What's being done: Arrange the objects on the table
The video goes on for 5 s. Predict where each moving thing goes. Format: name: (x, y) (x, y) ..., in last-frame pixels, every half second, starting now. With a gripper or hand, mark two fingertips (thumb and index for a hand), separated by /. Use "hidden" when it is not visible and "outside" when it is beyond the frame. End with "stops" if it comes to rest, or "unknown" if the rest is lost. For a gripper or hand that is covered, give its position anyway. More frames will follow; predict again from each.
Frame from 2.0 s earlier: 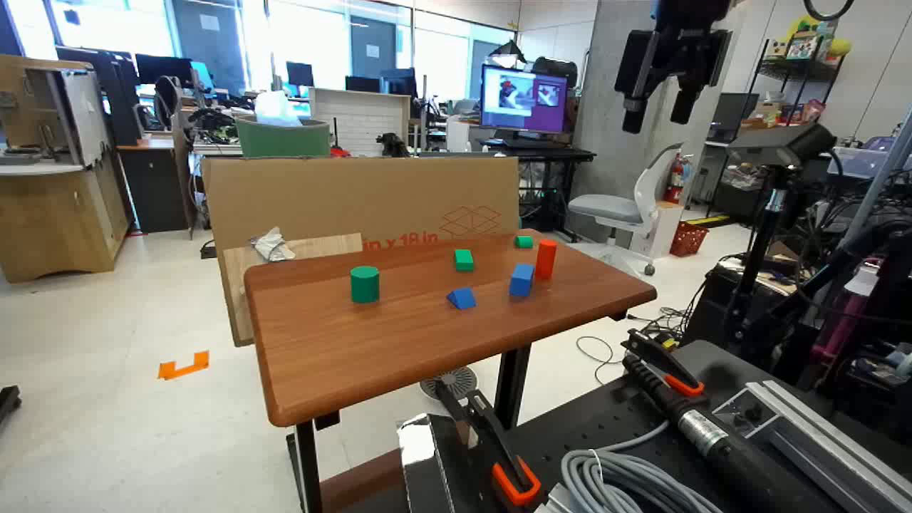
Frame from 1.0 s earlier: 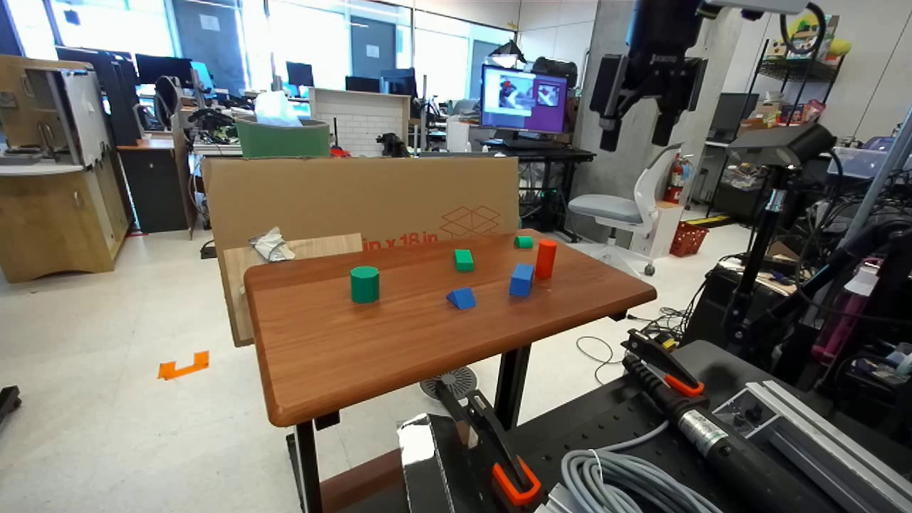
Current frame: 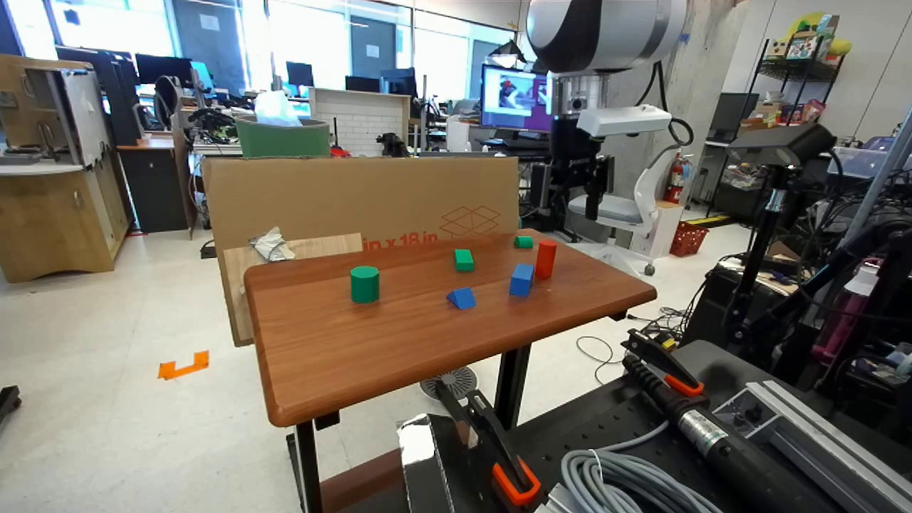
red cylinder block: (546, 259) (546, 259) (546, 259) (545, 254) (526, 242) (507, 229) (481, 251) (481, 271) (491, 295) (498, 314) (488, 306)
gripper: (590, 219)/(551, 230) (575, 236)/(538, 248) (561, 247)/(534, 258) (551, 252)/(540, 257) (544, 232)/(532, 237) (512, 216)/(499, 221) (477, 240)/(466, 249) (473, 265)/(468, 275) (485, 284)/(485, 296) (488, 306)/(490, 319) (476, 297)/(478, 310)

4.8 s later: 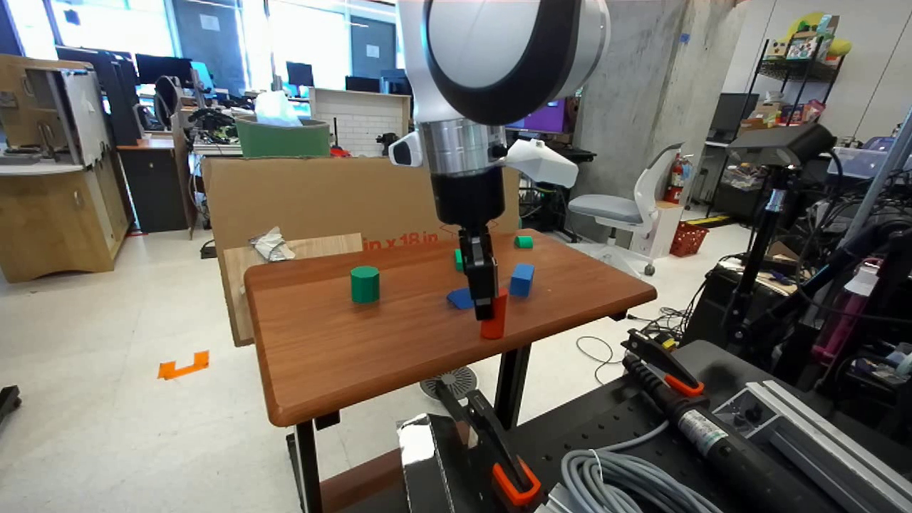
red cylinder block: (493, 312) (480, 298) (481, 303) stops
gripper: (482, 303)/(485, 316) (469, 288)/(471, 300) (471, 293)/(473, 305) (471, 281)/(471, 309) (473, 199)/(457, 225) (537, 142)/(504, 154) (558, 198)/(510, 207) (563, 243)/(509, 246) (546, 267)/(494, 262) (538, 281)/(497, 275) (523, 275)/(505, 274)

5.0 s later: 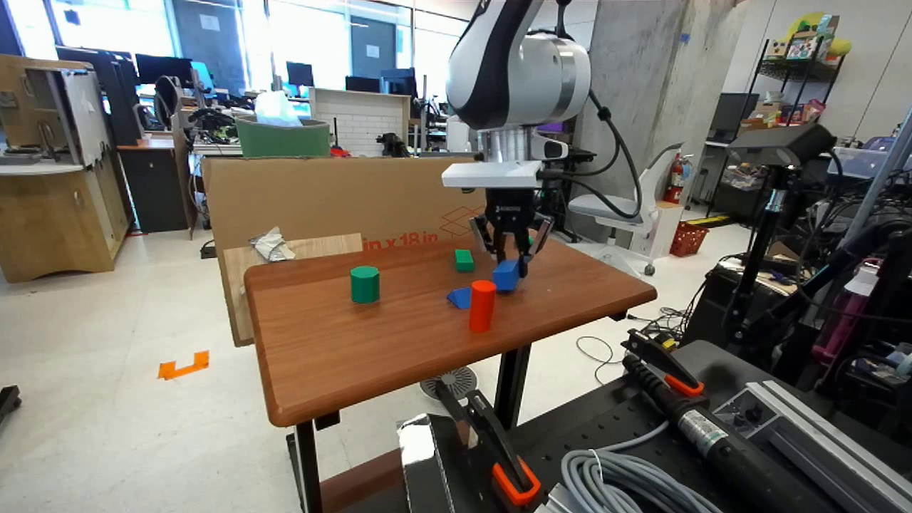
blue rectangular block: (506, 275) (500, 215) (484, 206) (470, 210) (462, 233) (463, 245) stops
human hand: outside outside outside (880, 356)/(867, 374) (900, 381)/(886, 396) (892, 373)/(875, 387) (888, 370)/(869, 386) outside outside outside outside
gripper: (523, 275)/(505, 274) (516, 219)/(498, 218) (499, 194)/(482, 193) (482, 213)/(465, 211) (473, 235)/(456, 234) (473, 245)/(456, 244) (472, 248)/(455, 249) (481, 246)/(446, 246) (502, 217)/(454, 221) (538, 189)/(491, 201) (531, 226)/(484, 244)

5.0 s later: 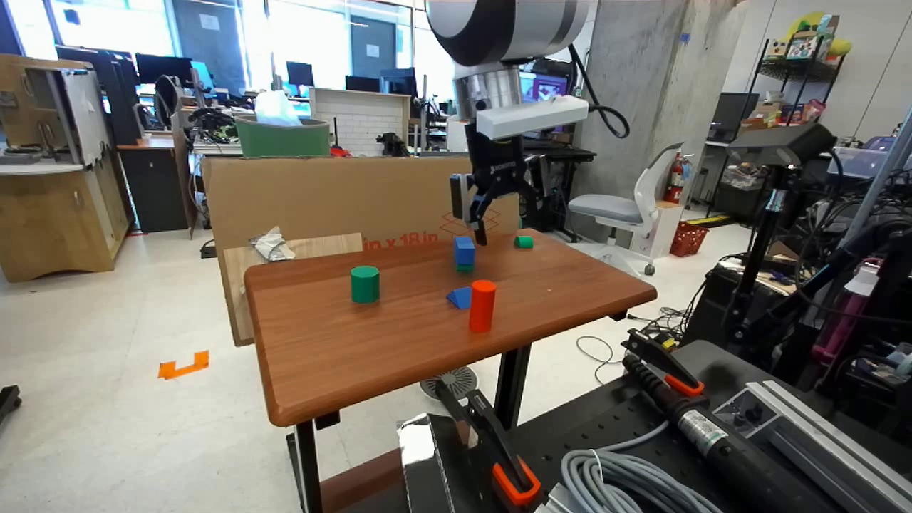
blue triangular block: (460, 298) (460, 298) (460, 298) (460, 298) (460, 298) (460, 294) (463, 262) (466, 229) (467, 214) (466, 226) (466, 231)
gripper: (531, 226)/(484, 244) (511, 256)/(461, 273) (511, 269)/(464, 288) (505, 277)/(458, 297) (494, 289)/(457, 306) (475, 296)/(458, 304) (472, 270)/(456, 277) (475, 212)/(458, 215) (476, 218)/(459, 221) (476, 232)/(459, 234) (476, 235)/(459, 237)

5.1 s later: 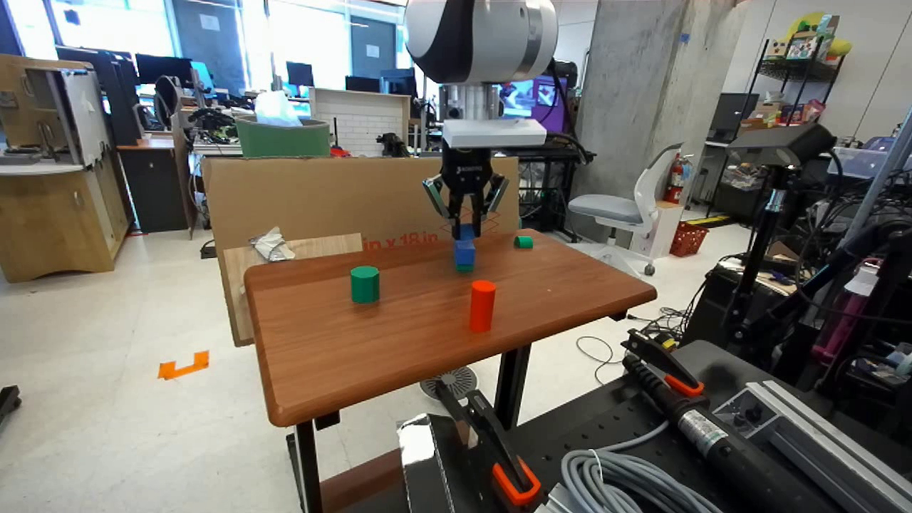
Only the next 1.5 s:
gripper: (475, 235)/(458, 238) (472, 241)/(456, 244) (479, 234)/(445, 239) (485, 169)/(432, 168)

